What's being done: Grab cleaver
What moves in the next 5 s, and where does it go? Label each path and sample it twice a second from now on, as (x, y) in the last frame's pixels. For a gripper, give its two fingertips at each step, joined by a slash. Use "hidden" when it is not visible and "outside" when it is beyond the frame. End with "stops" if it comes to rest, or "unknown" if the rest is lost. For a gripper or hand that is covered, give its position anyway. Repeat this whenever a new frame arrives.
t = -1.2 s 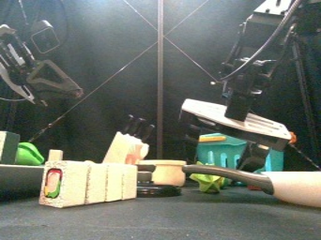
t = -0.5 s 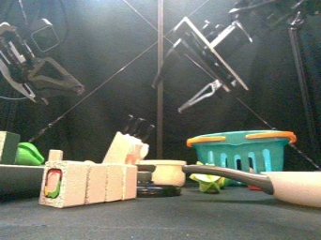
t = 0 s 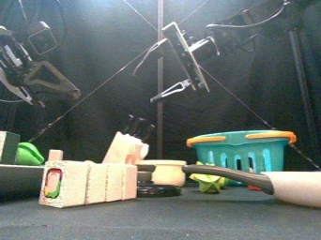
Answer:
left gripper: (79, 95)/(45, 107) (79, 96)/(44, 107) (78, 97)/(44, 108) (78, 97)/(43, 108) (78, 98)/(43, 109) (78, 99)/(43, 109) (78, 99)/(43, 109) (78, 99)/(43, 109) (77, 100)/(42, 110) (75, 102)/(41, 111) (75, 103)/(40, 112)
right gripper: (133, 75)/(151, 101) (132, 69)/(146, 97) (136, 73)/(148, 101) (142, 84)/(156, 110) (150, 89)/(165, 114) (161, 91)/(178, 113) (166, 82)/(185, 101) (159, 51)/(175, 72) (138, 66)/(155, 85) (124, 95)/(141, 108) (122, 111)/(137, 119)

